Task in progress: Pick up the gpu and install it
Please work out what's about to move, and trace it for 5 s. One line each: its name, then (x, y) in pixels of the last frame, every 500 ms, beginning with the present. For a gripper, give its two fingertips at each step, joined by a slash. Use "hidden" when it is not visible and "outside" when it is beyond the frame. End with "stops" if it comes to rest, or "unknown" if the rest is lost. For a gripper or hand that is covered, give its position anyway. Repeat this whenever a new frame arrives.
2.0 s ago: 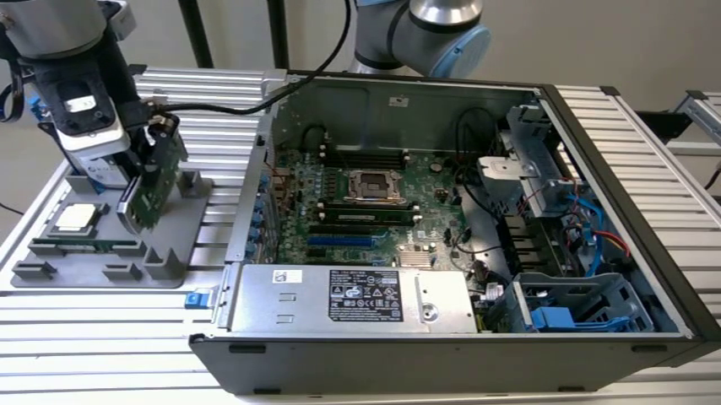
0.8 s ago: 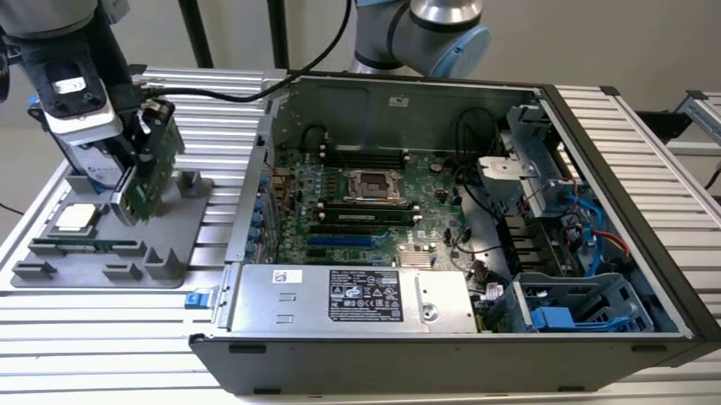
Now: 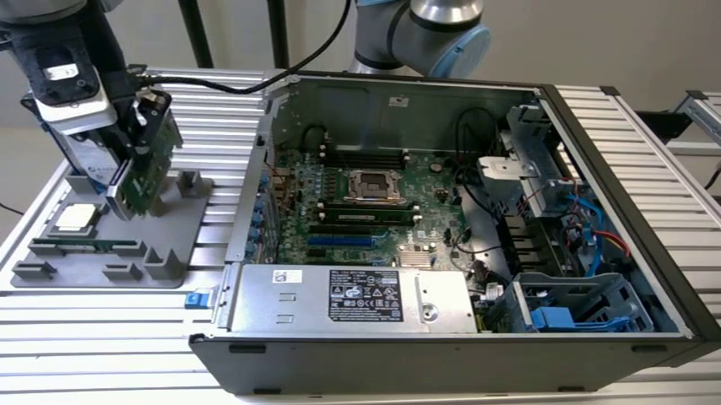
green graphics card: (144, 166) (142, 162) (140, 156) (137, 152) (135, 149) (133, 145) (132, 142) (130, 138) (128, 134) (127, 130) (125, 127)
robot gripper: (124, 165)/(143, 166) (121, 161)/(140, 162) (118, 155)/(137, 156) (116, 151)/(135, 152) (114, 147)/(133, 149) (112, 144)/(131, 145) (109, 140)/(129, 142) (107, 137)/(128, 138) (106, 133)/(126, 134) (104, 129)/(124, 130) (102, 126)/(122, 127)

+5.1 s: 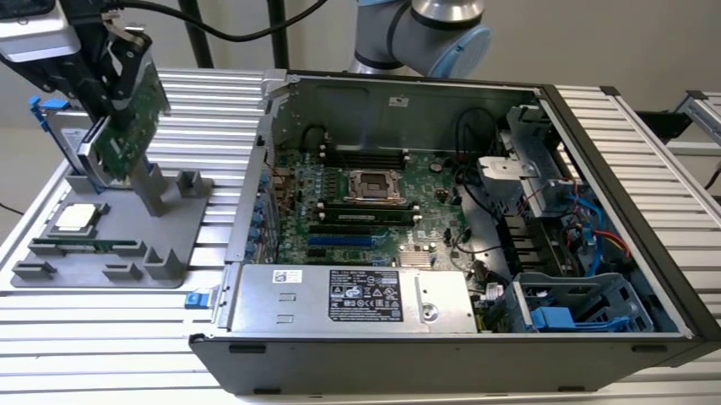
green graphics card: (125, 126) (122, 122) (120, 118) (117, 113) (115, 109) (114, 107) (114, 105) (114, 105) (114, 105) (117, 105) (122, 105)
robot gripper: (101, 125)/(122, 126) (99, 120)/(120, 121) (96, 115)/(117, 116) (94, 111)/(115, 112) (91, 107)/(113, 108) (91, 105)/(112, 106) (90, 103)/(111, 104) (89, 102)/(110, 104) (89, 102)/(110, 104) (93, 102)/(114, 104) (98, 103)/(119, 104)

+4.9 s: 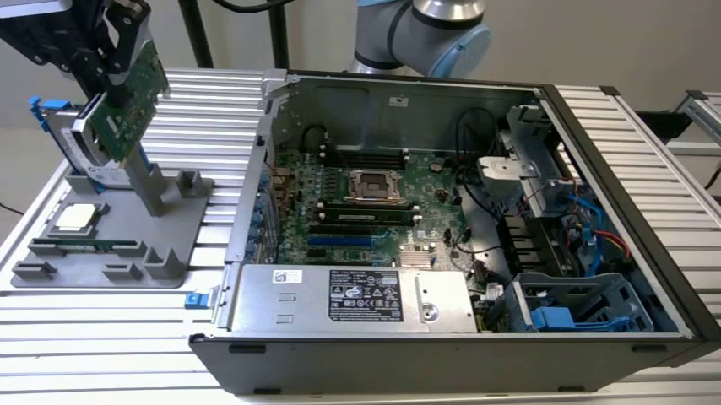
green graphics card: (121, 105) (127, 105) (134, 107) (141, 108) (148, 108) (155, 109) (162, 110) (168, 110) (175, 110) (183, 111) (190, 111)
robot gripper: (97, 102)/(118, 104) (104, 104)/(125, 105) (113, 104)/(134, 105) (120, 104)/(141, 105) (127, 105)/(148, 106) (135, 105)/(156, 106) (142, 105)/(164, 106) (149, 105)/(170, 107) (155, 106)/(177, 107) (163, 106)/(185, 107) (171, 106)/(193, 107)

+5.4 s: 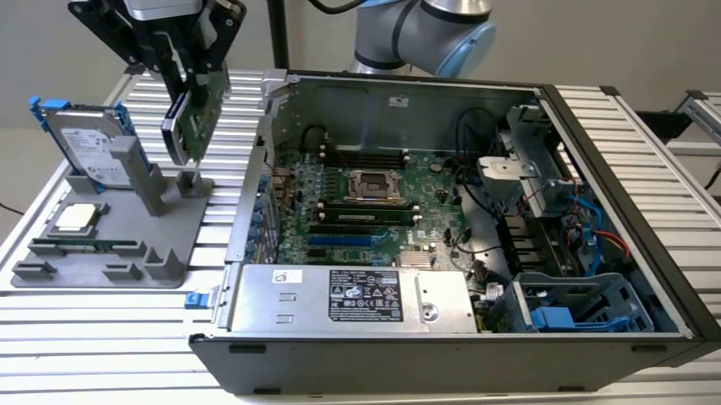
green graphics card: (196, 111) (206, 112) (215, 113) (223, 113) (232, 113) (240, 114) (248, 114) (256, 114) (264, 114) (272, 115) (281, 115)
robot gripper: (178, 106)/(199, 107) (188, 106)/(210, 108) (199, 106)/(220, 108) (208, 106)/(230, 108) (218, 106)/(239, 108) (227, 106)/(248, 108) (235, 107)/(257, 108) (244, 107)/(266, 109) (254, 107)/(275, 109) (264, 107)/(286, 109) (274, 107)/(296, 109)

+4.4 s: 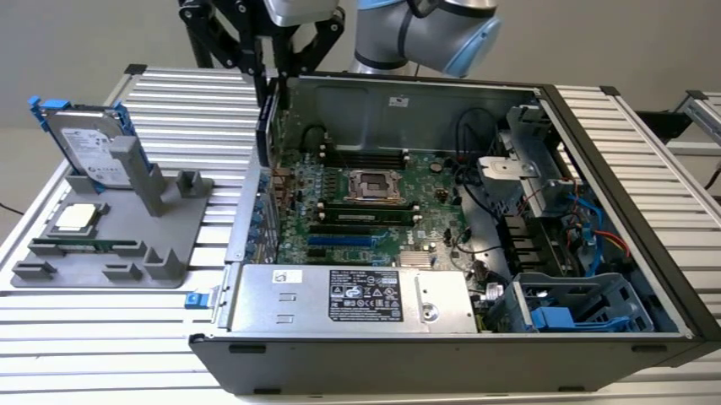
green graphics card: (270, 115) (280, 115) (289, 115) (299, 115) (310, 116) (320, 116) (331, 116) (341, 116) (352, 117) (363, 117) (372, 117)
robot gripper: (263, 107)/(284, 109) (272, 107)/(294, 109) (282, 107)/(304, 109) (292, 107)/(313, 110) (302, 108)/(323, 110) (312, 108)/(333, 110) (322, 108)/(344, 111) (333, 109)/(354, 111) (343, 109)/(365, 111) (354, 109)/(375, 111) (363, 109)/(384, 112)

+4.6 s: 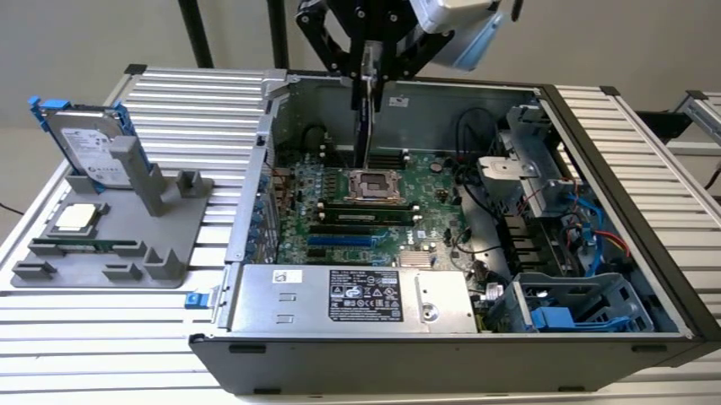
green graphics card: (365, 117) (374, 117) (382, 118) (391, 118) stops
robot gripper: (356, 109)/(377, 111) (365, 109)/(386, 112) (373, 110)/(395, 112) (382, 110)/(403, 113) stops

